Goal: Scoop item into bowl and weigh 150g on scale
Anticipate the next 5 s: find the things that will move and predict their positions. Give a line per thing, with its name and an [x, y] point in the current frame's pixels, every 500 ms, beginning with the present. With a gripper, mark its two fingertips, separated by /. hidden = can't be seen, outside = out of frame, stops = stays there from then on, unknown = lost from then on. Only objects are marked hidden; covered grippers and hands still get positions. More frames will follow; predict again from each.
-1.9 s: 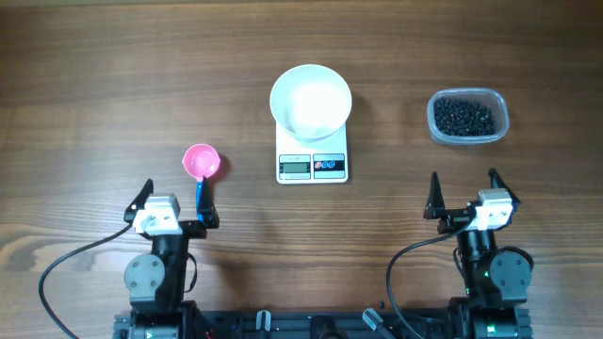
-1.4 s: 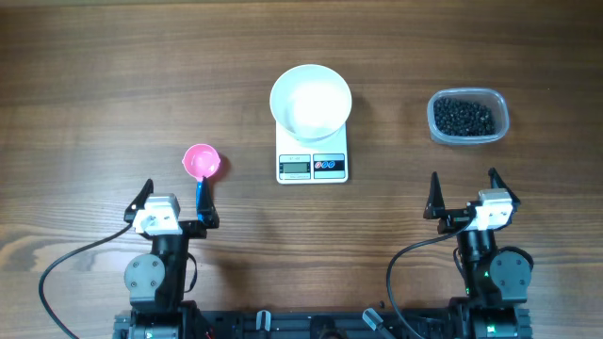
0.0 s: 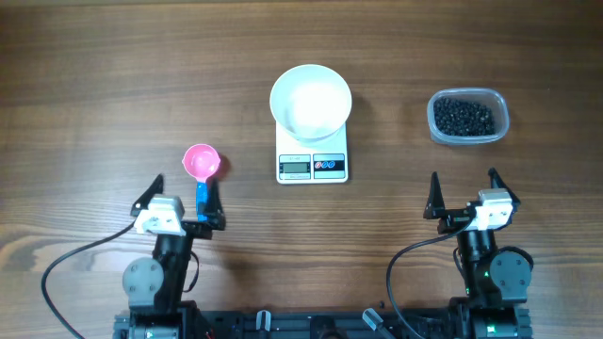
pink scoop with blue handle: [202, 173] [202, 173] [202, 173] [202, 173] [202, 173] [201, 173] [201, 172] [201, 172] [202, 170] [197, 147] [188, 115]
robot's left gripper: [166, 174]/[216, 179] [196, 168]/[245, 197] [185, 171]/[231, 175] [178, 212]/[214, 188] [183, 213]/[219, 191] [191, 209]/[219, 192] [199, 206]/[216, 196] [211, 203]/[217, 199] [220, 195]/[220, 195] [221, 179]/[222, 179] [220, 137]/[220, 136]

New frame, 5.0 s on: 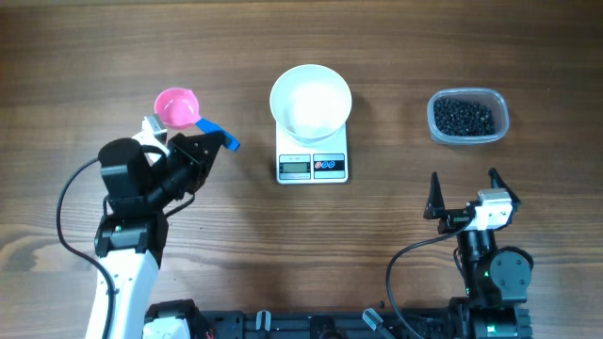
pink scoop with blue handle: [188, 115] [193, 101] [196, 87] [194, 80] [180, 70] [191, 67] [223, 71] [223, 73] [221, 75] [227, 75] [230, 74]
robot's left gripper: [220, 137]/[220, 136] [225, 120]/[225, 120] [229, 114]/[229, 114] [228, 112]/[228, 112] [217, 99]/[217, 98] [222, 93]/[222, 93] [262, 103]/[262, 103] [257, 99]/[257, 99] [254, 96]/[254, 96] [263, 98]/[263, 98] [267, 99]/[267, 98]
robot's right gripper: [435, 174]/[489, 170] [434, 174]/[490, 165] [392, 240]/[449, 205] [392, 183]/[434, 120] [393, 72]/[396, 61] [299, 86]/[293, 97] [283, 90]/[282, 101] [278, 98]/[280, 101] [277, 101]/[280, 104] stops

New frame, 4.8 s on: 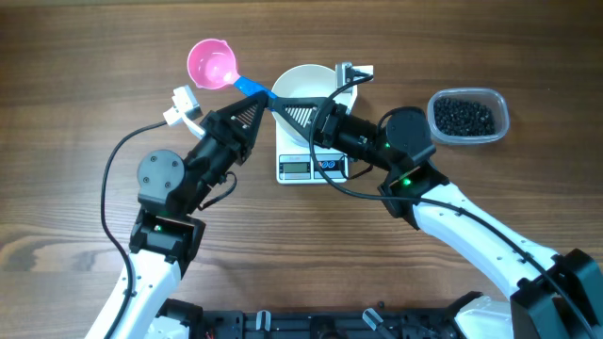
pink scoop with blue handle: [228, 73] [233, 75] [236, 76] [236, 77] [237, 80] [236, 84] [234, 90] [232, 92] [231, 92] [233, 93] [237, 93]
robot's left gripper: [264, 97]/[264, 97] [269, 99]/[269, 99] [271, 100]/[271, 99] [270, 104]/[270, 94] [251, 97]/[251, 89] [251, 97]/[251, 90] [251, 97]/[251, 89] [250, 93]/[250, 93] [250, 93]/[250, 93] [256, 95]/[256, 95] [257, 95]/[257, 95]

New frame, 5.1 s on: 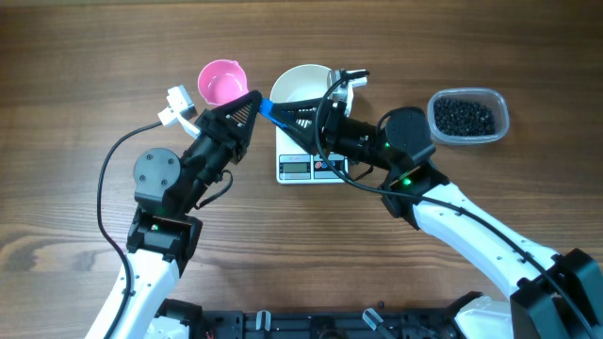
pink scoop with blue handle: [237, 93] [237, 93] [237, 93] [237, 93] [237, 92] [262, 84] [309, 68] [356, 53] [400, 64] [412, 86] [413, 62]
robot's left gripper: [257, 95]/[257, 95] [257, 95]/[257, 95] [257, 95]/[257, 95] [257, 95]/[257, 95] [257, 95]/[257, 94] [257, 104]/[257, 85] [262, 107]/[265, 91] [259, 123]/[278, 110] [234, 140]/[272, 128] [231, 159]/[269, 145] [230, 162]/[269, 148]
robot's right gripper: [274, 109]/[274, 116] [274, 110]/[274, 118] [273, 112]/[274, 119] [273, 113]/[274, 119] [273, 115]/[274, 118] [274, 115]/[274, 116] [316, 72]/[316, 73] [382, 67]/[383, 68] [419, 89]/[421, 90] [421, 118]/[423, 119] [428, 83]/[430, 84]

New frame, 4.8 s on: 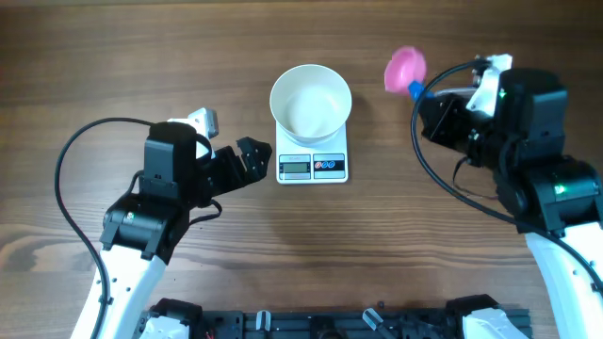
pink scoop with blue handle: [413, 78] [414, 30] [432, 1] [464, 0] [483, 0] [502, 0] [510, 0] stops
robot's left gripper: [230, 162]/[269, 148] [230, 162]/[269, 148] [220, 171]/[262, 159] [260, 180]/[307, 183] [262, 162]/[311, 155] [258, 188]/[306, 185] [270, 177]/[316, 181] [267, 168]/[312, 168] [279, 165]/[324, 172] [276, 169]/[320, 171] [278, 170]/[321, 171]
robot's right gripper: [422, 101]/[424, 102] [431, 40]/[433, 40] [433, 25]/[436, 25] [507, 4]/[509, 5] [511, 17]/[514, 18] [511, 20]/[513, 21] stops

